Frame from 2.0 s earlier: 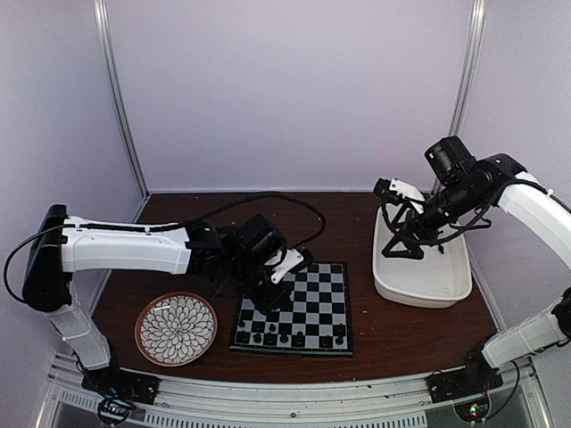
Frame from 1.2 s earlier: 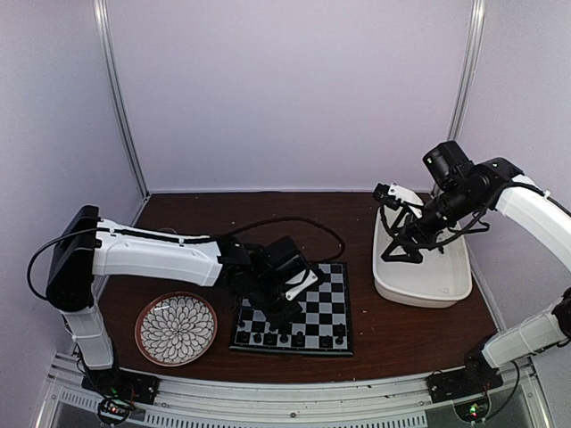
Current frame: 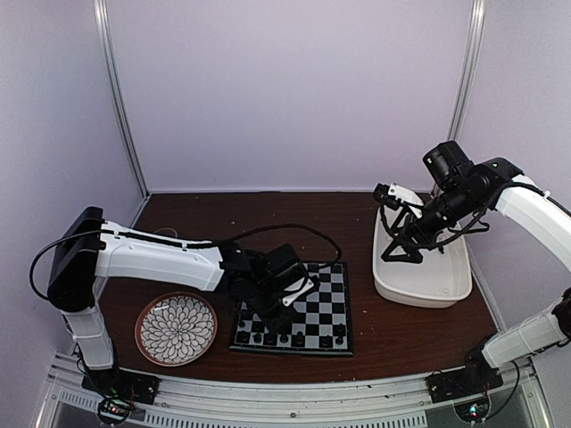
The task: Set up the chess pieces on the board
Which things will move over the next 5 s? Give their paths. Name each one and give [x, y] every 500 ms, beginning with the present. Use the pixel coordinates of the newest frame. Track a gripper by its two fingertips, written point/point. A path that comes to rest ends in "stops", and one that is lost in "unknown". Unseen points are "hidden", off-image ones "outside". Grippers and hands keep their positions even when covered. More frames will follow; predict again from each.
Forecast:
black pawn: [441, 248] [441, 248] [441, 248] [441, 248] [441, 248] [441, 248] [441, 248] [440, 247] [415, 224] [385, 240] [380, 250]
left gripper: [281, 328]/[287, 327] [281, 329]/[288, 327] [280, 329]/[289, 327] [275, 308]/[283, 306] [277, 297]/[284, 294] [283, 298]/[290, 296] [285, 299]/[292, 296] [287, 296]/[295, 293] [322, 268]/[334, 259] [361, 246]/[362, 240] [369, 245]/[369, 240]
right gripper: [381, 257]/[385, 261] [381, 257]/[385, 261] [381, 257]/[385, 261] [394, 244]/[399, 248] [416, 244]/[422, 246] [434, 248]/[440, 249] [440, 252]/[446, 252] [438, 251]/[442, 252] [416, 231]/[418, 236] [389, 250]/[392, 256] [385, 259]/[389, 265]

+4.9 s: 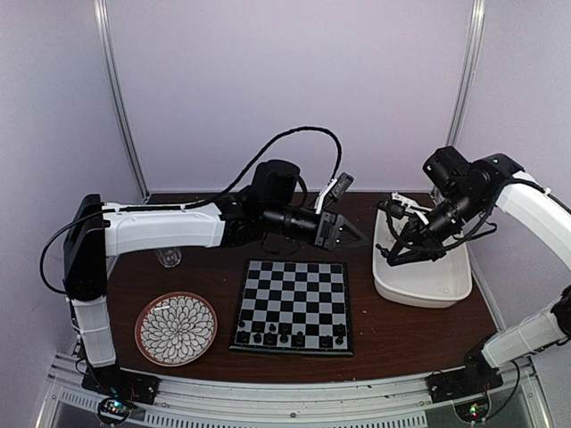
black pawn: [381, 249] [379, 252] [378, 253] [378, 253] [370, 254] [333, 290] [303, 312] [299, 317] [299, 327] stops
left gripper: [368, 244]/[368, 239] [373, 247]/[372, 242] [375, 249]/[374, 244] [375, 251]/[375, 247] [369, 254]/[369, 250] [331, 291]/[335, 288] [300, 312]/[306, 310] [295, 317]/[302, 316] [295, 327]/[302, 326] stops

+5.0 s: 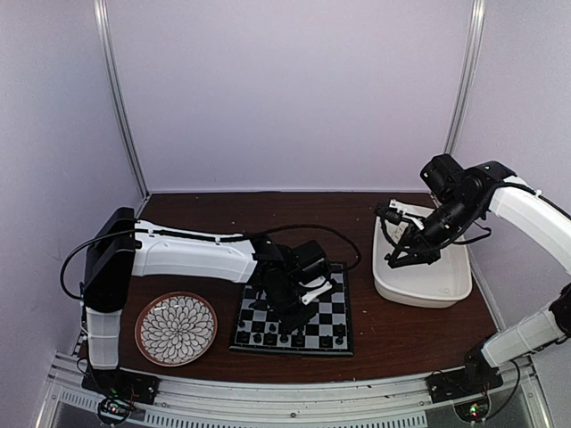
black pawn: hidden hidden hidden [366, 236] [365, 242] [367, 243] [368, 240] [350, 192] [344, 181] [340, 175] [340, 175]
left gripper: [295, 328]/[304, 326] [294, 325]/[304, 324] [332, 268]/[337, 264] [358, 235]/[360, 230] [364, 241]/[364, 236] [368, 245]/[368, 240] [368, 240]/[368, 237] [346, 192]/[346, 187] [341, 183]/[339, 178] [337, 177]/[335, 172] [337, 177]/[335, 172]
right gripper: [385, 258]/[392, 267] [385, 258]/[392, 267] [375, 245]/[379, 252] [367, 240]/[370, 246] [366, 246]/[369, 251] [366, 248]/[369, 253] [366, 247]/[370, 255] [373, 211]/[376, 219] [358, 189]/[361, 196] [347, 172]/[349, 178] [341, 172]/[342, 177]

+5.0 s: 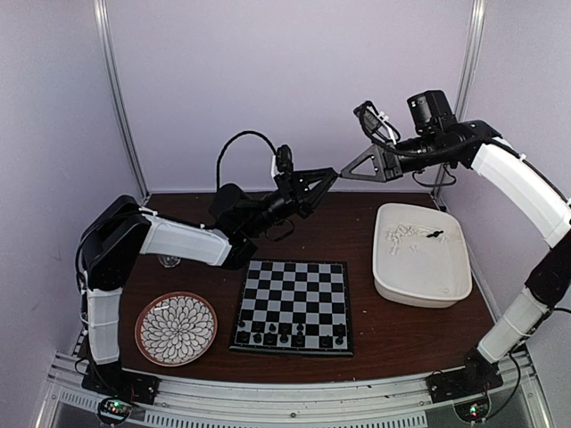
black pawn: [340, 175] [340, 175] [338, 175] [338, 180] [349, 190] [337, 267] [320, 297] [317, 315] [313, 322] stops
left gripper: [337, 177]/[335, 172] [337, 177]/[335, 172] [336, 177]/[334, 172] [338, 183]/[332, 171] [314, 224]/[317, 203] [255, 189]/[257, 183] [218, 214]/[222, 208] [213, 222]/[216, 215] [212, 225]/[216, 218] [214, 227]/[217, 221] [215, 229]/[219, 223]
right gripper: [341, 172]/[342, 177] [339, 173]/[341, 178] [337, 173]/[339, 177] [338, 179]/[340, 183] [350, 189]/[353, 194] [334, 267]/[340, 267] [317, 297]/[324, 295] [313, 315]/[320, 313] [310, 322]/[317, 320] stops

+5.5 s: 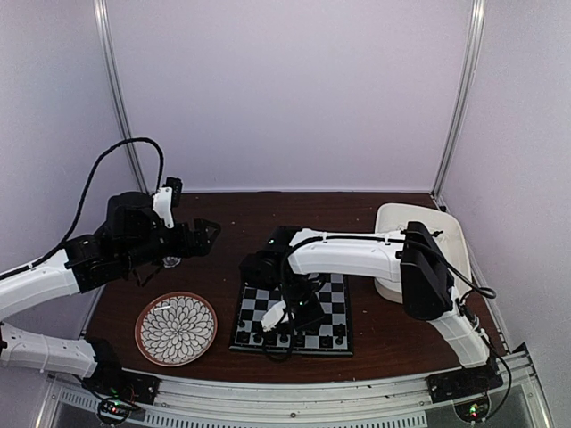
white plastic tub: [421, 255] [421, 255] [421, 255] [421, 255] [422, 254] [422, 254] [423, 253] [423, 253] [423, 253] [417, 253] [407, 253]
left gripper: [217, 232]/[220, 226] [231, 231]/[234, 225] [246, 229]/[248, 224] [260, 228]/[262, 223] [262, 231]/[264, 226] [264, 234]/[265, 229] [266, 237]/[267, 233] stops
right gripper: [310, 328]/[317, 326] [347, 292]/[354, 290] [385, 255]/[391, 254] [422, 219]/[428, 218] [426, 221]/[432, 220] [429, 223]/[435, 223] [433, 225]/[439, 226] [419, 234]/[425, 234] [405, 243]/[411, 242] [402, 245]/[407, 244] [408, 240]/[413, 240]

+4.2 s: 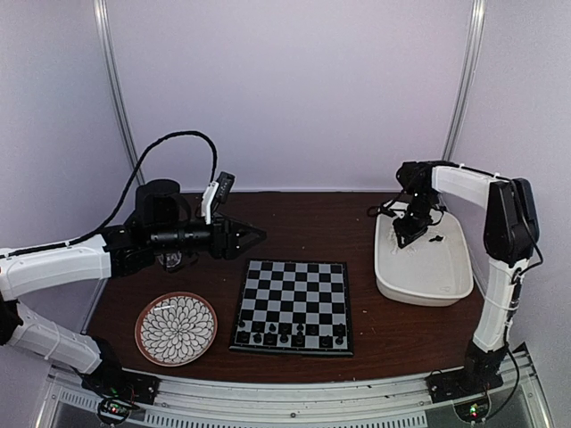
tall black chess piece: [436, 239] [432, 240] [427, 242] [424, 243] [423, 243] [421, 241] [410, 218] [370, 220] [349, 228] [345, 236] [346, 235]
white plastic tub: [423, 253] [412, 253] [402, 253] [395, 253] stops
left gripper: [265, 238]/[266, 233] [265, 239]/[266, 234] [265, 239]/[266, 235] [265, 241]/[266, 236] [264, 243]/[265, 237] [265, 242]/[266, 237] [274, 239]/[275, 234] [306, 229]/[307, 223] [327, 224]/[328, 218] [334, 225]/[335, 219] [338, 227]/[339, 222]
right gripper: [399, 247]/[404, 246] [405, 243]/[410, 242] [410, 238]/[416, 238] [416, 238]/[421, 237] [419, 243]/[425, 243] [418, 242]/[424, 242] [408, 220]/[413, 220] [368, 221]/[371, 224] [347, 227]/[350, 232] [342, 234]/[345, 240] [343, 234]/[346, 239]

